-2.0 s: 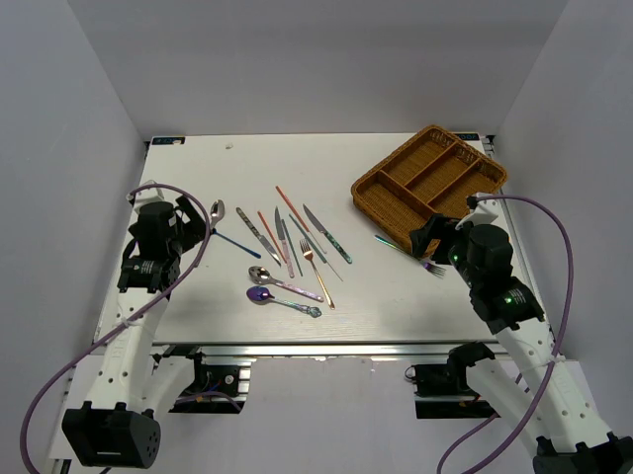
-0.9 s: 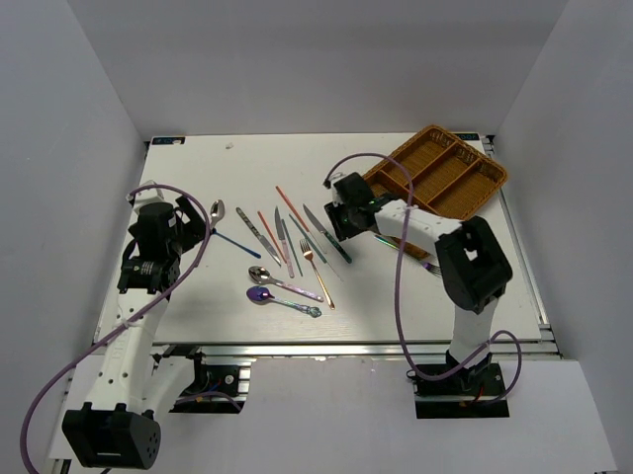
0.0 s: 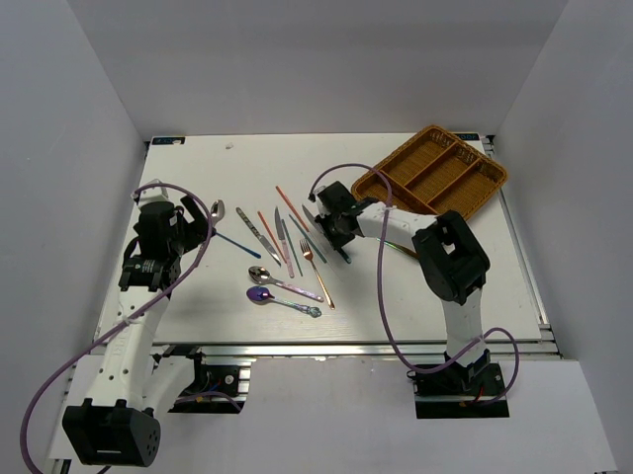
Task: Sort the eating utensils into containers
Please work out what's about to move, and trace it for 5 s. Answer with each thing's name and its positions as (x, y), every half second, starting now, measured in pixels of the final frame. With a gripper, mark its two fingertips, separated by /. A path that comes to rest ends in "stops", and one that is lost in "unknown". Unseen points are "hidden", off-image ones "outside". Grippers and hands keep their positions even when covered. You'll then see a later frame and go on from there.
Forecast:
green-handled knife: (326, 234) (327, 222) (412, 147) (414, 154) (412, 162) hidden hidden (412, 162) stops
robot's right gripper: (333, 245)/(337, 243) (335, 232)/(335, 232) (409, 149)/(410, 149) (409, 155)/(412, 158) (387, 129)/(412, 141) (336, 174)/(363, 174) (325, 170)/(335, 168) (288, 238)/(295, 235) (287, 247)/(293, 244) (285, 250)/(291, 248) (282, 248)/(288, 246)

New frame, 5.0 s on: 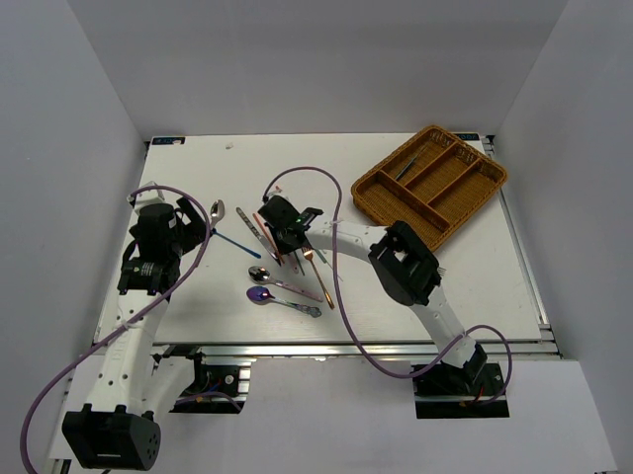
pink-handled knife: (284, 241) (282, 219) (400, 141) (417, 146) (417, 163) hidden (416, 166) stops
robot's right gripper: (286, 247)/(286, 247) (287, 224)/(288, 224) (396, 150)/(397, 151) (415, 145)/(415, 146) (411, 152)/(419, 162) (387, 121)/(408, 137) (279, 186)/(301, 181) (254, 231)/(263, 224) (251, 230)/(258, 224) (250, 227)/(252, 226) (246, 228)/(246, 228)

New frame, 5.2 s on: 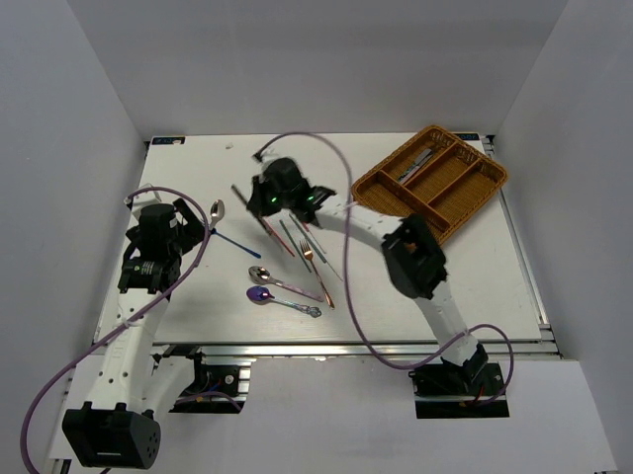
dark-handled knife: (257, 217) (359, 180) (422, 158) (423, 161) stops
copper fork: (318, 274) (318, 274) (318, 274) (318, 274) (318, 274) (318, 274) (318, 274) (318, 274) (320, 274) (341, 237) (400, 176)
robot's right gripper: (251, 205)/(252, 205) (433, 124)/(434, 125) (430, 142)/(432, 144) (411, 126)/(431, 143) (321, 218)/(342, 206) (301, 224)/(311, 218) (310, 258)/(318, 253) (316, 271)/(321, 269) (314, 276)/(318, 274) (321, 274)/(321, 274) (346, 215)/(346, 215)

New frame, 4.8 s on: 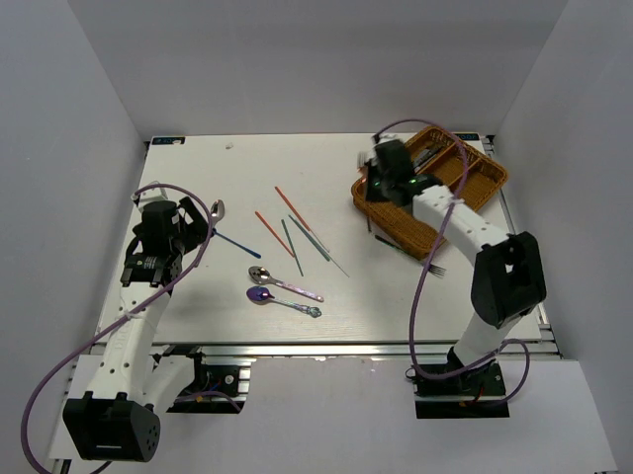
copper fork: (365, 192) (446, 156) (441, 176) stops
iridescent fork: (410, 255) (410, 255) (410, 255) (410, 255) (410, 255) (410, 255) (410, 255) (410, 255) (410, 257) (410, 260) (410, 268)
robot's left gripper: (174, 241)/(204, 224) (174, 241)/(204, 224) (175, 241)/(205, 225) (190, 234)/(221, 220) (355, 242)/(375, 265) (384, 243)/(392, 272) (387, 242)/(389, 270) (395, 241)/(396, 268) (402, 247)/(403, 271) (398, 256)/(398, 271) (406, 266)/(407, 281)
robot's right gripper: (366, 193)/(366, 193) (449, 153)/(449, 153) (441, 174)/(441, 174) (439, 147)/(452, 162) (458, 157)/(485, 168) (447, 180)/(473, 189) (444, 181)/(469, 188) (435, 181)/(460, 183) (423, 188)/(447, 187) (423, 190)/(447, 188) (423, 193)/(447, 191)

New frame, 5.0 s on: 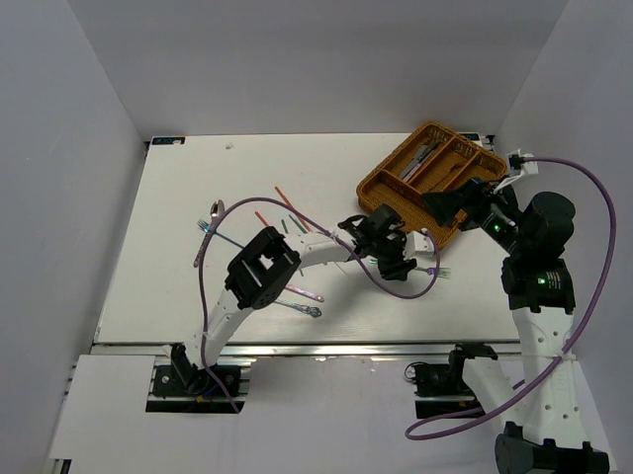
iridescent fork: (410, 268) (408, 268) (406, 269) (406, 264) (424, 176) (420, 168) (409, 153) (406, 159) (402, 166) (411, 142) (436, 147)
robot's left gripper: (405, 266)/(406, 281) (417, 271)/(418, 279) (417, 276)/(417, 276) (411, 260)/(411, 260) (425, 153)/(425, 153) (429, 146)/(429, 146) (408, 146)/(408, 146) (400, 158)/(400, 158) (404, 165)/(404, 165) (372, 159)/(402, 168) (262, 186)/(300, 183)
robot's right gripper: (423, 193)/(447, 191) (422, 194)/(447, 191) (424, 194)/(449, 192) (454, 171)/(487, 174) (459, 173)/(493, 178) (448, 188)/(479, 193) (426, 180)/(451, 184) (409, 152)/(427, 151) (402, 129)/(407, 129) (412, 117)/(412, 117) (458, 116)/(458, 116)

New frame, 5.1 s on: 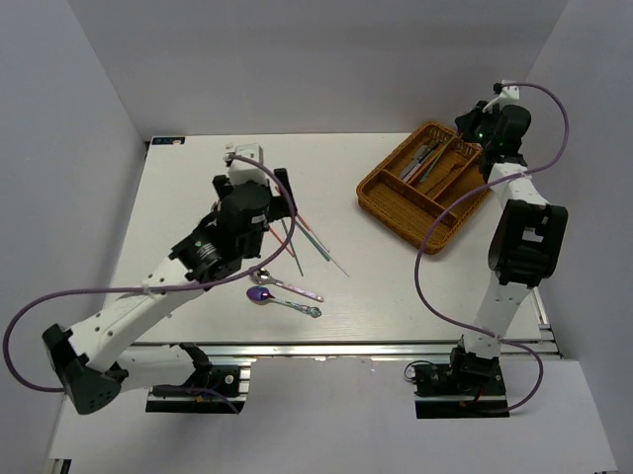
iridescent fork: (443, 151) (444, 152) (439, 171) stops
pink-handled silver spoon: (285, 284) (285, 284) (285, 284) (285, 284) (285, 284) (285, 284) (285, 284) (285, 281) (348, 231) (458, 161) (479, 178)
robot's left gripper: (249, 190)/(288, 186) (203, 231)/(242, 227) (184, 245)/(223, 236) (174, 252)/(211, 239) (147, 255)/(180, 233) (153, 252)/(187, 231) (161, 249)/(196, 231) (163, 248)/(198, 231) (163, 248)/(198, 231) (163, 247)/(199, 231) (167, 246)/(203, 231)
robot's right gripper: (458, 119)/(458, 119) (460, 116)/(460, 116) (446, 127)/(471, 131) (428, 108)/(458, 113) (300, 213)/(326, 200) (291, 283)/(301, 269) (290, 294)/(296, 280) (291, 285)/(291, 283) (296, 244)/(297, 242) (483, 167)/(485, 168) (465, 182)/(477, 191)

